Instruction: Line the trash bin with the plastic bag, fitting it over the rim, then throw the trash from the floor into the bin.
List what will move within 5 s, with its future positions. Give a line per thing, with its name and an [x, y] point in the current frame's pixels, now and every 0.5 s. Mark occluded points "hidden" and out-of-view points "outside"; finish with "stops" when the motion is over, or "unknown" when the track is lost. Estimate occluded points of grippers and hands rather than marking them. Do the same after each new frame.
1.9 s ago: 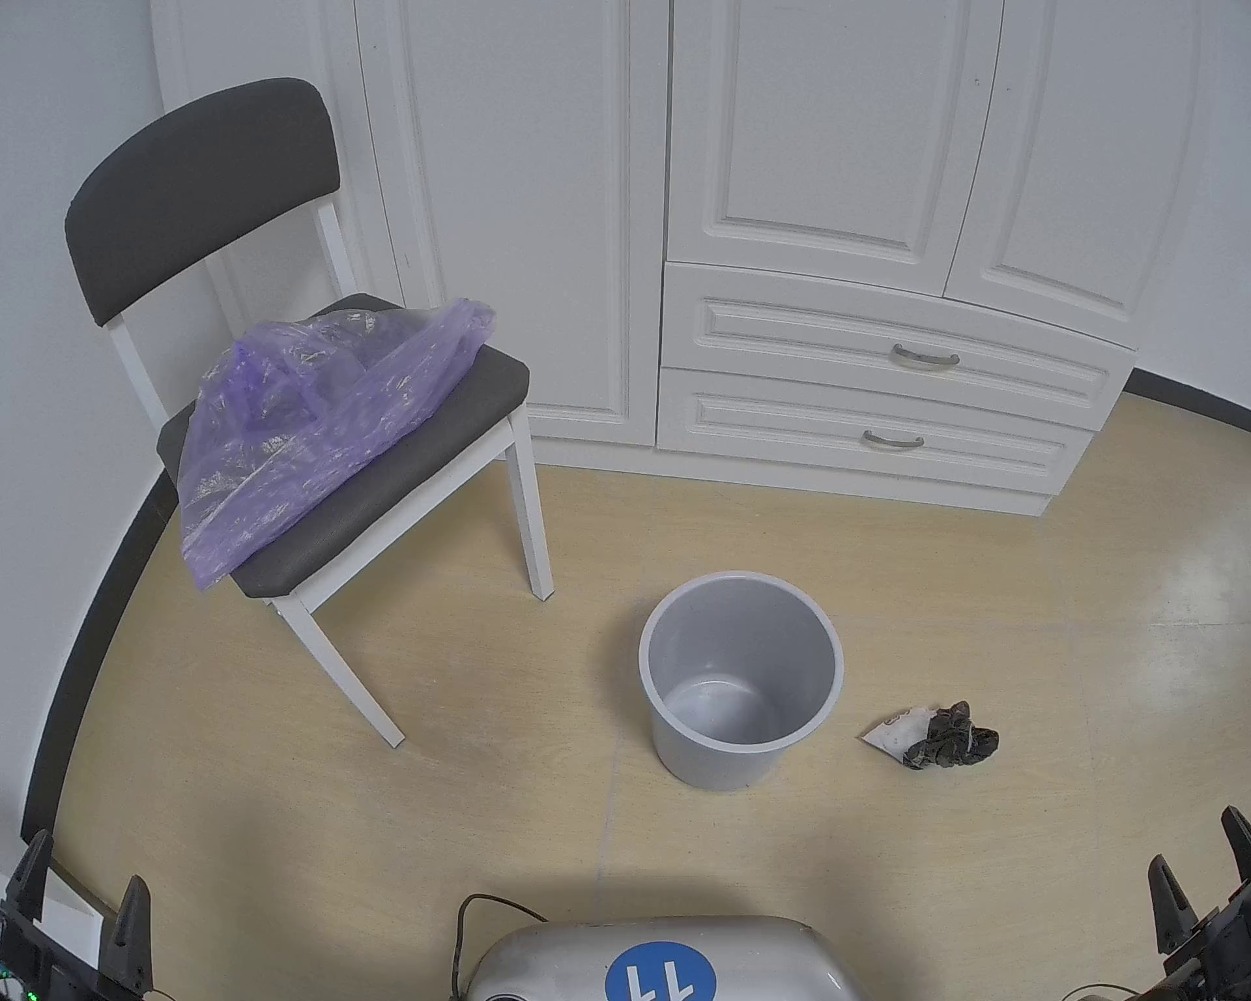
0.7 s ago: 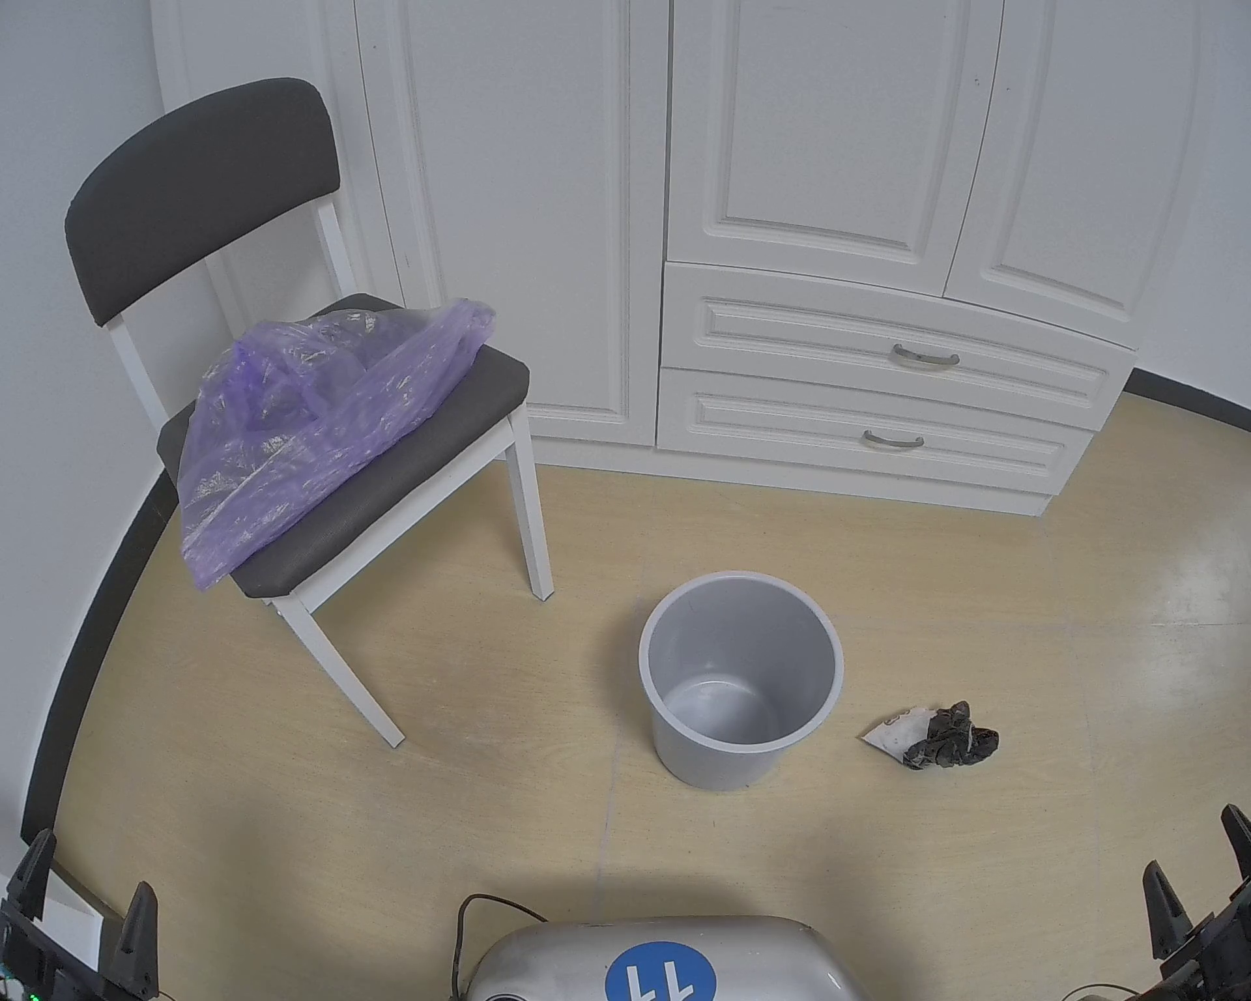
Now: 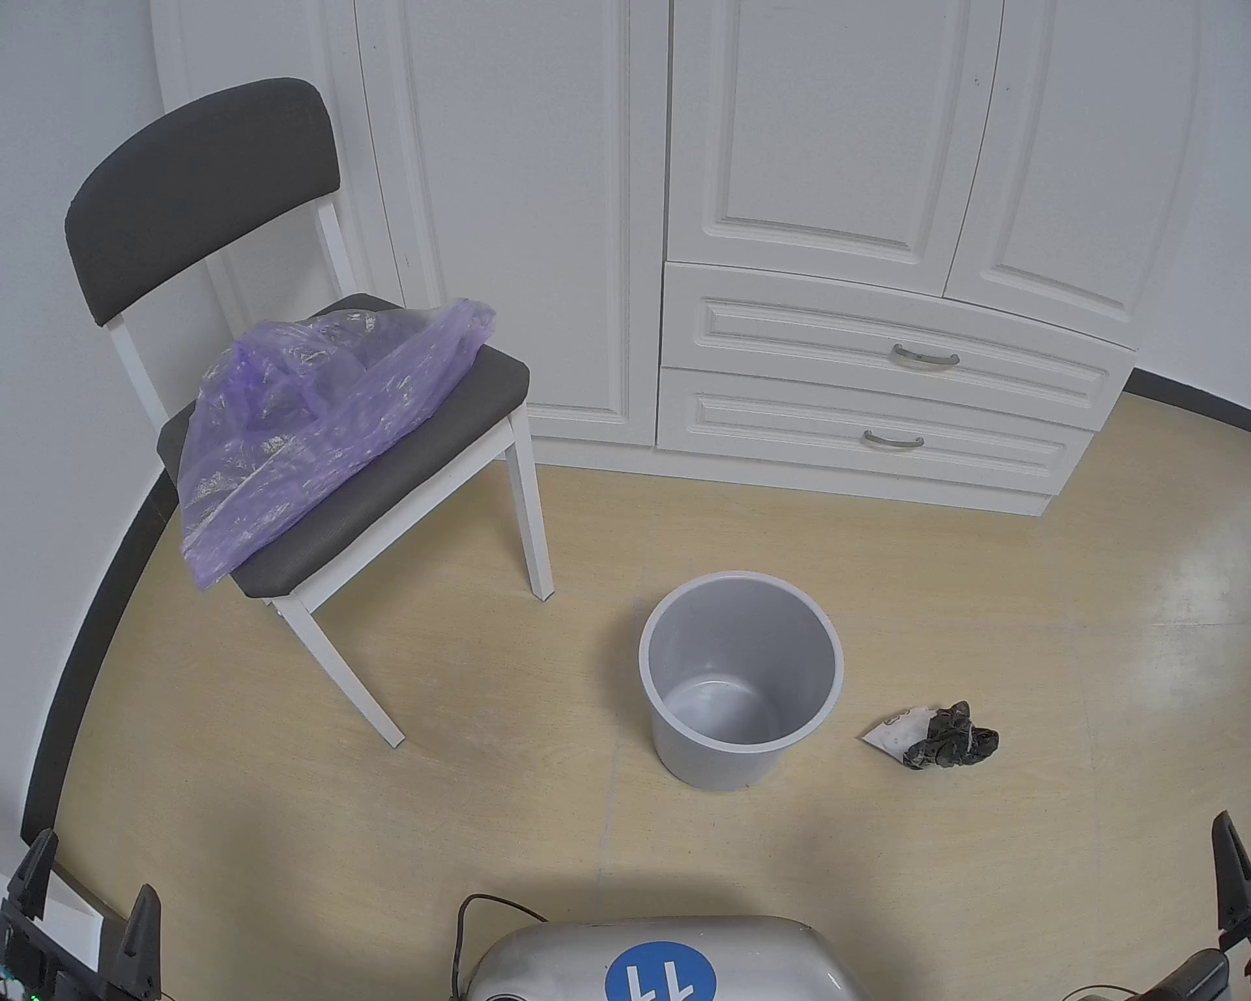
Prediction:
purple plastic bag: [313, 420] [313, 420] [313, 420] [313, 420] [313, 420] [314, 417] [317, 412] [320, 408] [324, 405] stops
robot's left gripper: [88, 886] [88, 886] outside [53, 616] [169, 528] [222, 505] [239, 484] [219, 444] [254, 412] [260, 470] [237, 488]
robot's right gripper: outside outside outside [1248, 597] [1126, 593] [1089, 624] [1088, 622] [1093, 613] [1097, 595] stops

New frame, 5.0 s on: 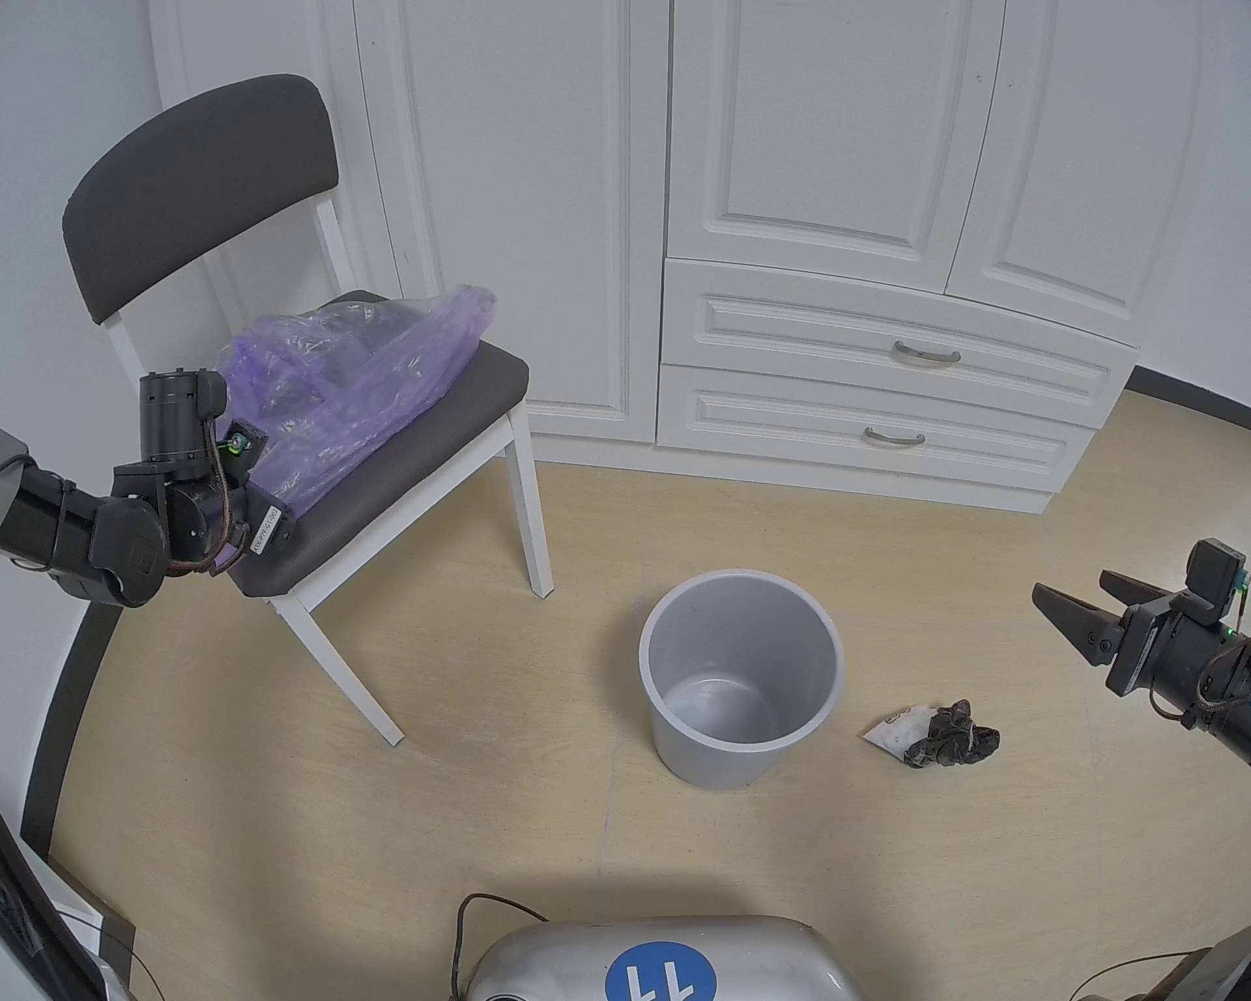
purple plastic bag: [332, 401] [326, 383] [315, 403] [315, 404] [316, 402] [318, 402] [319, 401] [334, 395] [377, 399] [414, 403] [451, 407]
robot's left gripper: [237, 488] [175, 447] [204, 446] [208, 492] [185, 443] [205, 459] [217, 448] [256, 449] [313, 431] [399, 395] [407, 401]
robot's right gripper: [1097, 598] [1099, 593] [1103, 592] [1107, 588] [1111, 584] [1114, 579] [1117, 575] [1127, 570] [1141, 591] [1133, 588] [1096, 625]

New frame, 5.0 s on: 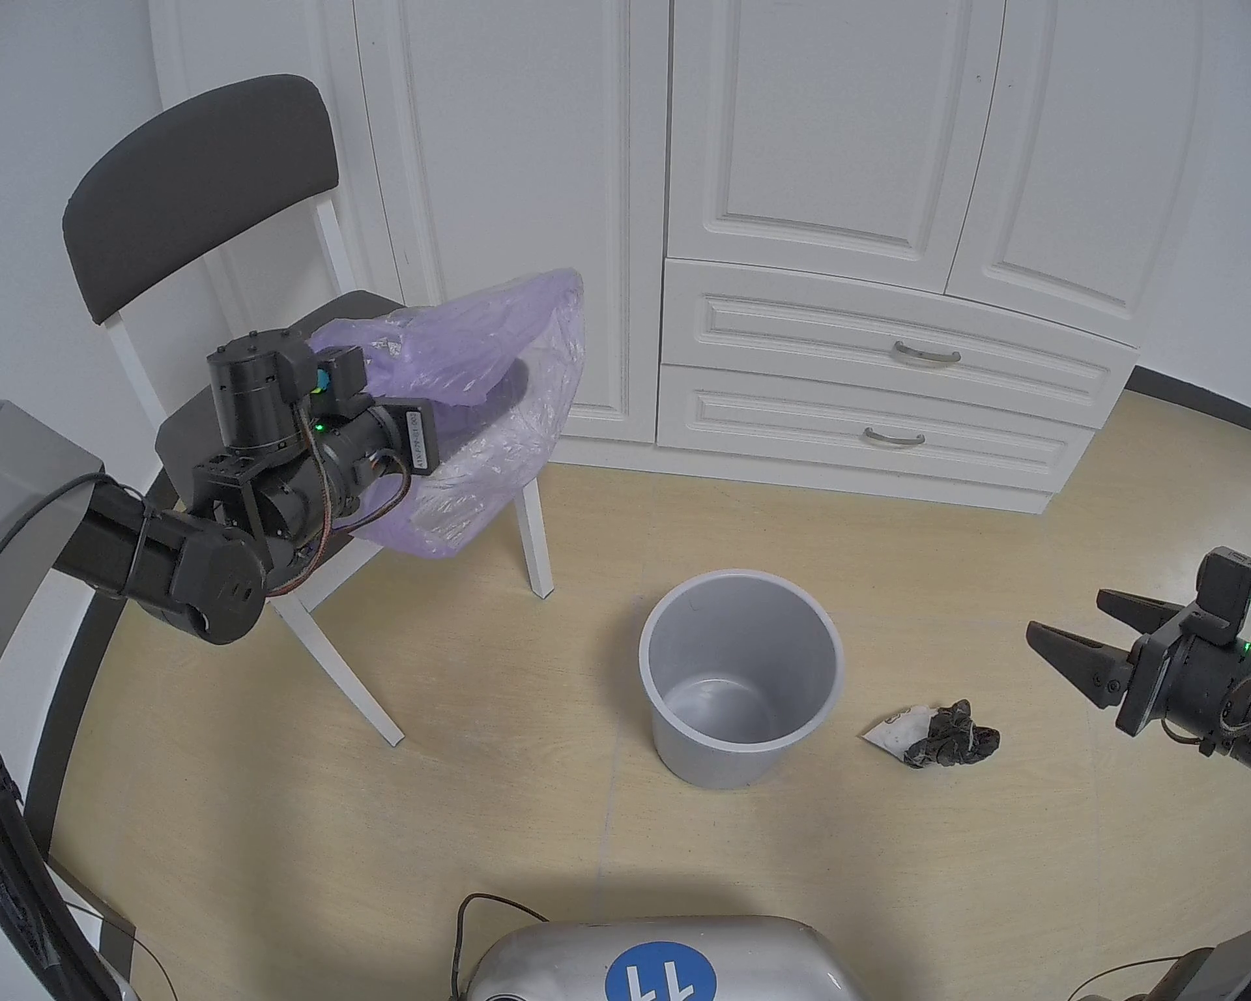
purple plastic bag: [451, 407] [454, 405] [461, 402] [482, 395] [518, 399] [536, 405] [550, 413] [566, 420] [583, 420] [609, 415] [635, 411]
robot's left gripper: [407, 401] [406, 397] [389, 354] [420, 299] [451, 297] [467, 296] [491, 290] [503, 298] [520, 279] [546, 266] [565, 240]
robot's right gripper: [1096, 625] [986, 628] [853, 669] [774, 655] [767, 642] [773, 625] [792, 612] [828, 651] [825, 621] [814, 612] [811, 597]

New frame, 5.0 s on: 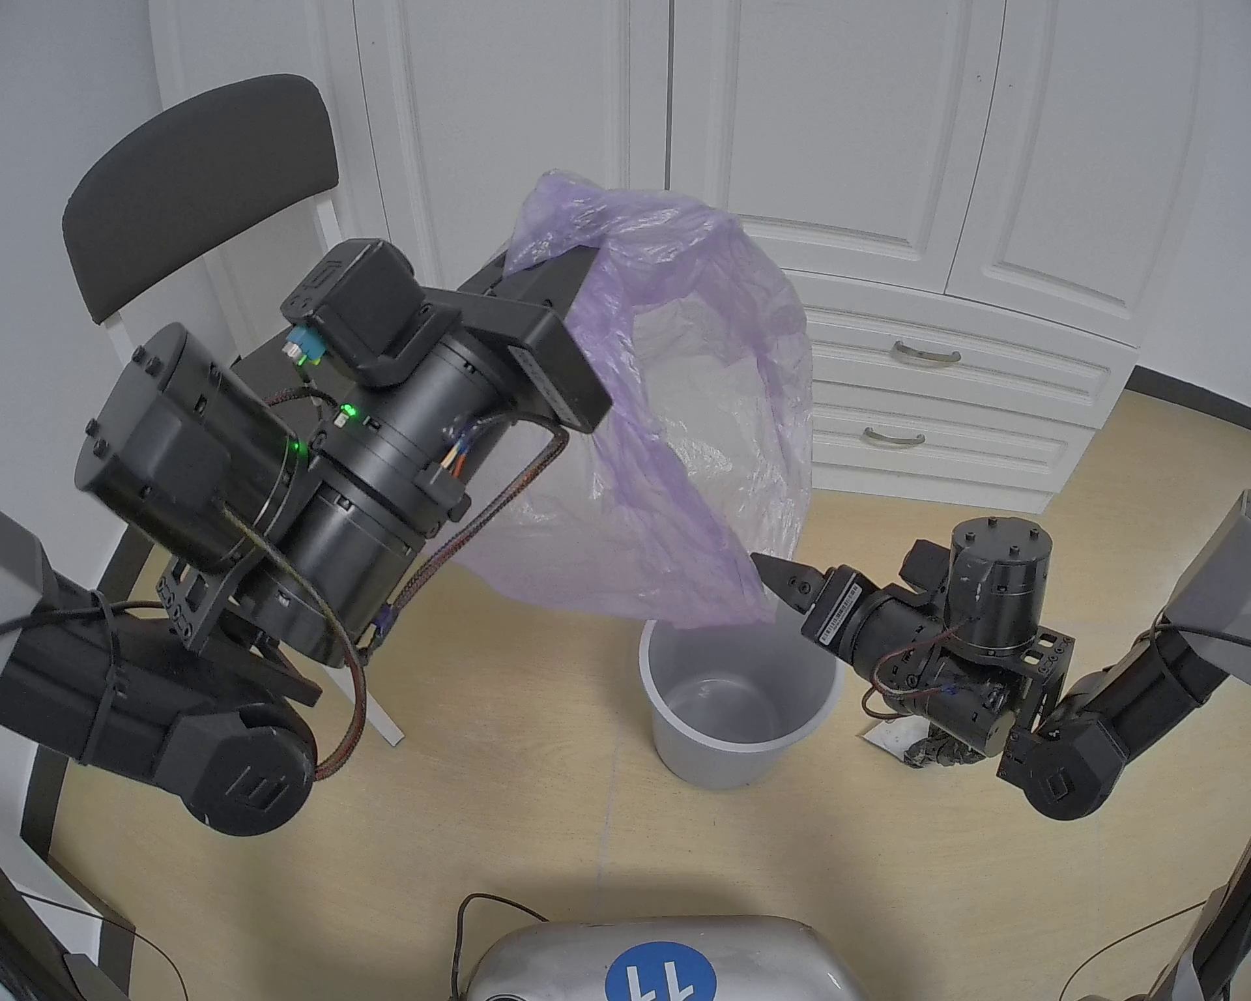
purple plastic bag: [635, 411] [642, 409] [650, 407] [657, 405] [660, 416] [665, 425] [673, 433] [677, 457] [729, 493] [776, 534] [790, 558]
robot's left gripper: [565, 240] [572, 225] [564, 210] [560, 202] [574, 211] [580, 214] [584, 223] [585, 245] [610, 386] [579, 413] [572, 435]
robot's right gripper: [811, 597] [809, 585] [801, 601] [778, 630] [759, 657] [754, 645] [755, 648] [766, 629] [859, 550] [953, 622] [1012, 581]

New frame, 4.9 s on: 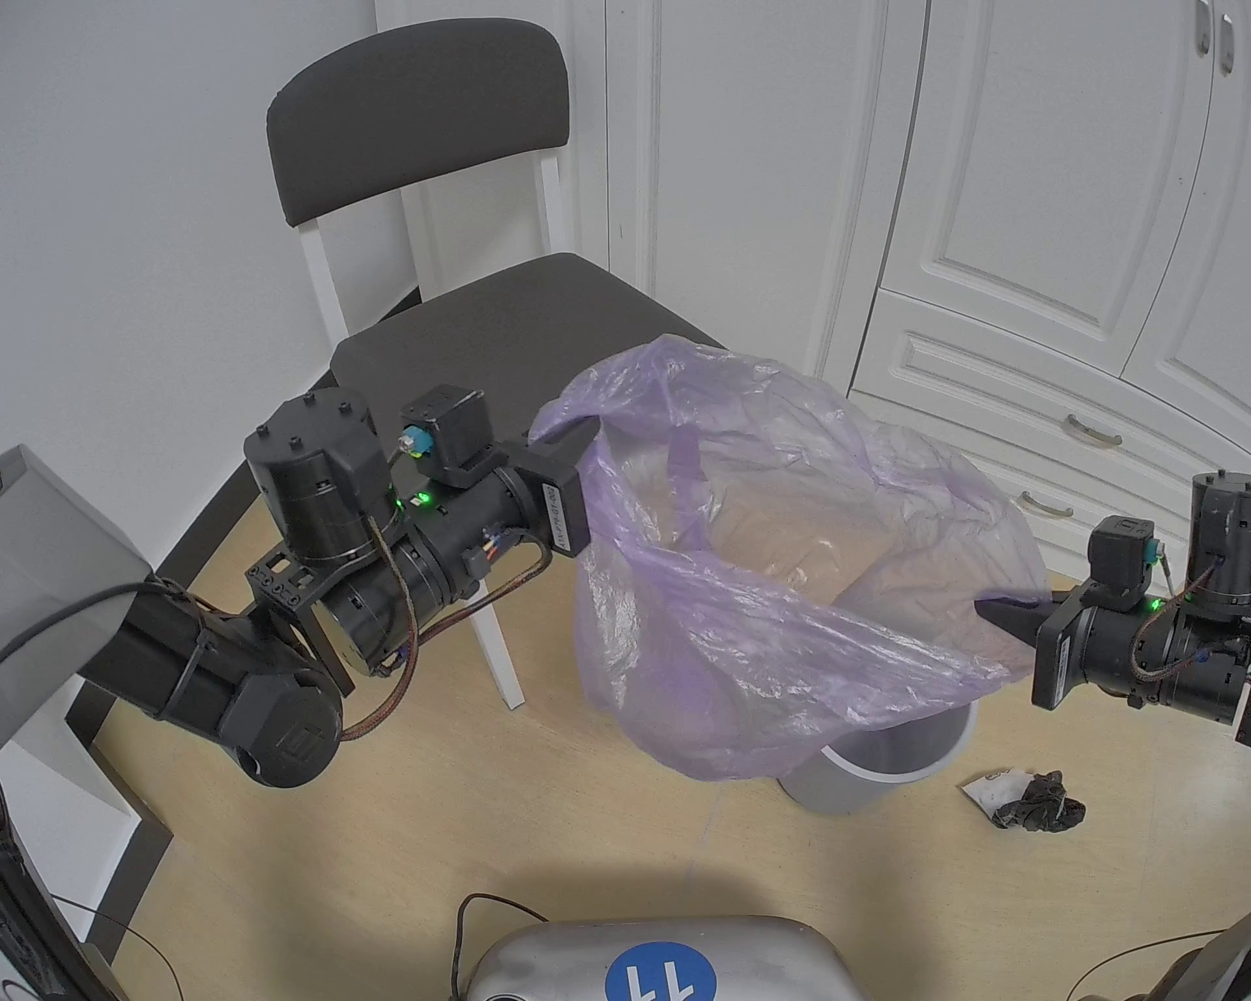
purple plastic bag: [786, 561] [805, 544] [810, 571] [818, 585] [828, 590] [834, 579] [820, 567] [796, 581] [788, 592] [780, 583] [772, 572]
robot's left gripper: [569, 431] [593, 452] [609, 461] [627, 477] [622, 466] [619, 458] [609, 452] [610, 455] [612, 464] [603, 464] [591, 452]
robot's right gripper: [1008, 607] [1007, 517] [976, 592] [1016, 622] [1027, 621] [1035, 613] [993, 594] [966, 604] [951, 613] [940, 597] [917, 590]

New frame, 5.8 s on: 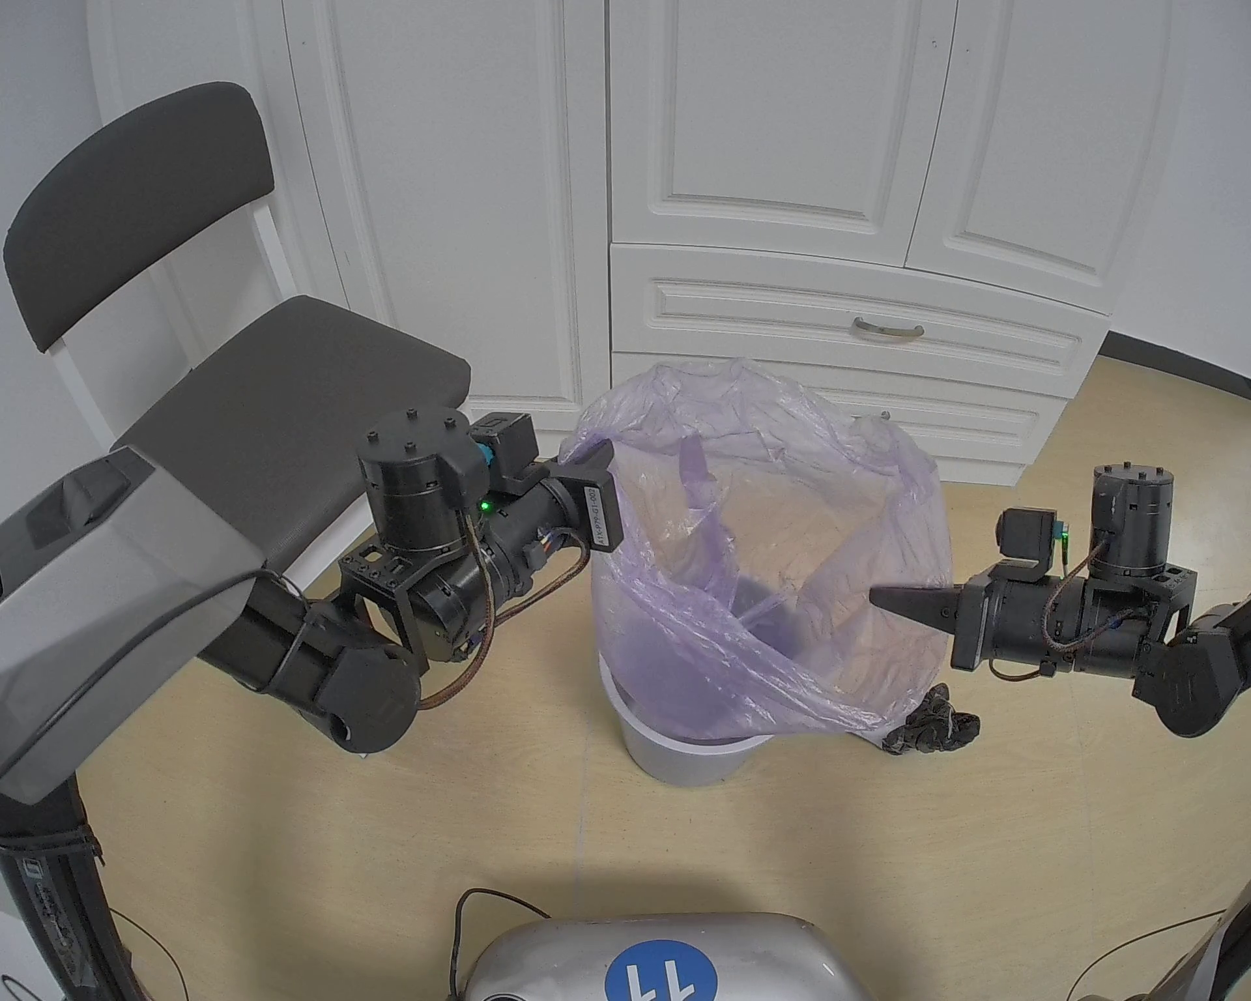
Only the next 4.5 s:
purple plastic bag: [760, 555] [750, 550] [739, 544] [747, 549] [759, 549] [749, 558] [728, 577] [745, 585] [744, 594] [739, 602]
robot's left gripper: [587, 457] [515, 447] [500, 457] [542, 456] [638, 468] [679, 495] [665, 505] [707, 505] [716, 504] [671, 542]
robot's right gripper: [905, 601] [989, 572] [992, 586] [983, 593] [913, 582] [834, 578] [793, 609] [848, 572] [864, 545] [808, 606]

